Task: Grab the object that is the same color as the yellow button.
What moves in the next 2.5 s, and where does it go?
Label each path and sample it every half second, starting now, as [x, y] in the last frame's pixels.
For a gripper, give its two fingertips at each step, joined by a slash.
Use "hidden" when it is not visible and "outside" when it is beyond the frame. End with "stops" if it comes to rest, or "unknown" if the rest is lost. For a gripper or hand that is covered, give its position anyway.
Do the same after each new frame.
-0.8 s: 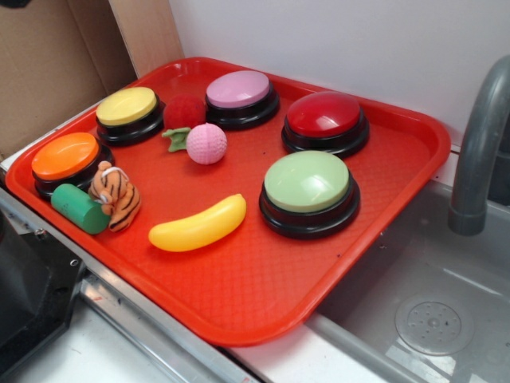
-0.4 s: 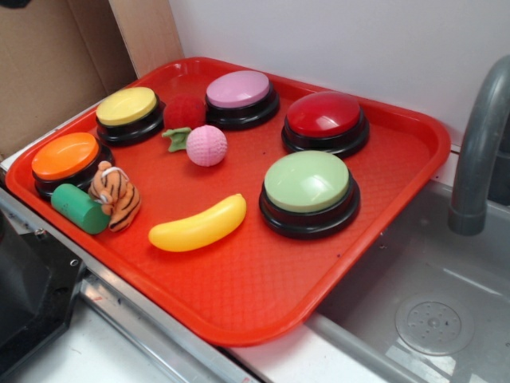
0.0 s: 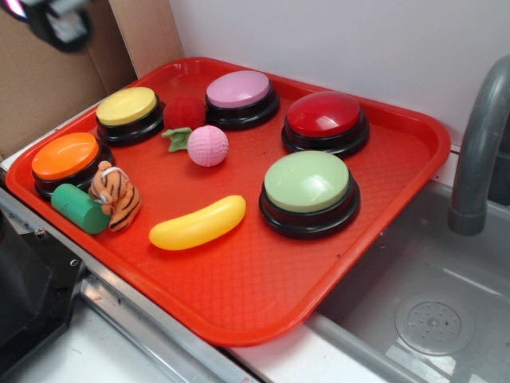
yellow plastic banana: [199, 227] [199, 227] [199, 227] [198, 227] [190, 190] [154, 97]
robot's right gripper: [40, 34]/[73, 57] [157, 133]/[183, 170] [196, 208]/[221, 250] [207, 240]/[226, 269] [199, 198]/[221, 221] [147, 94]/[174, 106]

